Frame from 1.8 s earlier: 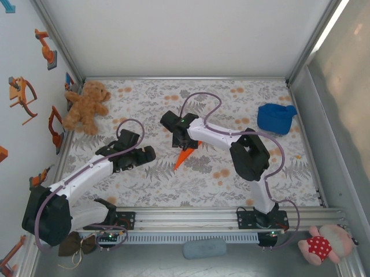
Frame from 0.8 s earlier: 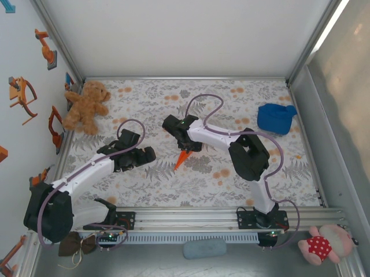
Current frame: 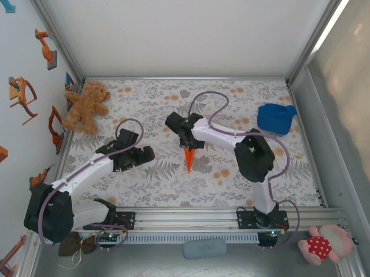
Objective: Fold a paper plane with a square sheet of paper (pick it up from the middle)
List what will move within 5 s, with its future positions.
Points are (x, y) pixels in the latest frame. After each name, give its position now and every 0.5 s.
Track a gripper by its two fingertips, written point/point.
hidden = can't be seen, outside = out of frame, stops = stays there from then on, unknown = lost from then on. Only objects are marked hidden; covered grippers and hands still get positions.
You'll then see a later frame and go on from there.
orange paper plane: (190, 150) (174, 145) (173, 146) (179, 148) (181, 148) (183, 149) (182, 147) (181, 145) (181, 144) (181, 146) (180, 148)
robot's left gripper: (132, 162)/(150, 156) (129, 163)/(146, 154) (138, 160)/(151, 151) (158, 156)/(166, 151) (167, 151)/(172, 148) (169, 150)/(174, 147) (170, 146)/(176, 143) (176, 146)/(177, 145) (168, 143)/(168, 143) (165, 148)/(168, 147) (164, 146)/(169, 144)
robot's right gripper: (195, 144)/(195, 144) (174, 133)/(174, 133) (180, 144)/(180, 144) (186, 144)/(186, 144) (188, 146)/(188, 146) (189, 147)/(189, 147) (189, 147)/(189, 147) (189, 146)/(189, 146) (191, 141)/(191, 141) (190, 145)/(190, 145) (189, 145)/(190, 145)

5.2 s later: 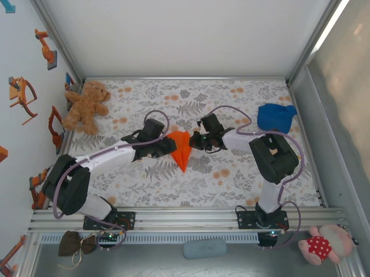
orange paper plane: (180, 148) (180, 148) (180, 148) (180, 148) (180, 148) (179, 148) (178, 134) (177, 120) stops
robot's left gripper: (170, 149)/(175, 147) (176, 155)/(182, 154) (177, 156)/(185, 154) (181, 156)/(187, 155) (180, 157)/(184, 156) (180, 157)/(182, 157) (177, 136)/(179, 135) (178, 126)/(180, 127) (175, 126)/(180, 126) (172, 125)/(180, 125) (171, 123)/(181, 123)
robot's right gripper: (189, 144)/(189, 144) (189, 144)/(189, 144) (189, 144)/(189, 144) (189, 144)/(189, 144) (189, 144)/(189, 144) (188, 141)/(193, 143) (210, 130)/(218, 133) (217, 132)/(226, 135) (218, 135)/(226, 138) (217, 136)/(225, 138) (220, 133)/(228, 136)

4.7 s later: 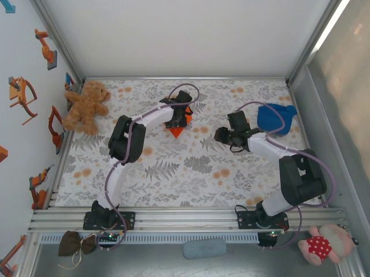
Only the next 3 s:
robot's left gripper: (172, 125)/(181, 125) (169, 114)/(181, 113) (132, 122)/(153, 119) (93, 141)/(114, 134) (98, 138)/(118, 135) (104, 132)/(123, 131) (105, 129)/(124, 128)
robot's right gripper: (218, 136)/(226, 138) (226, 125)/(235, 128) (248, 116)/(270, 122) (269, 130)/(290, 140) (260, 134)/(280, 140) (254, 128)/(274, 132) (254, 127)/(274, 132)

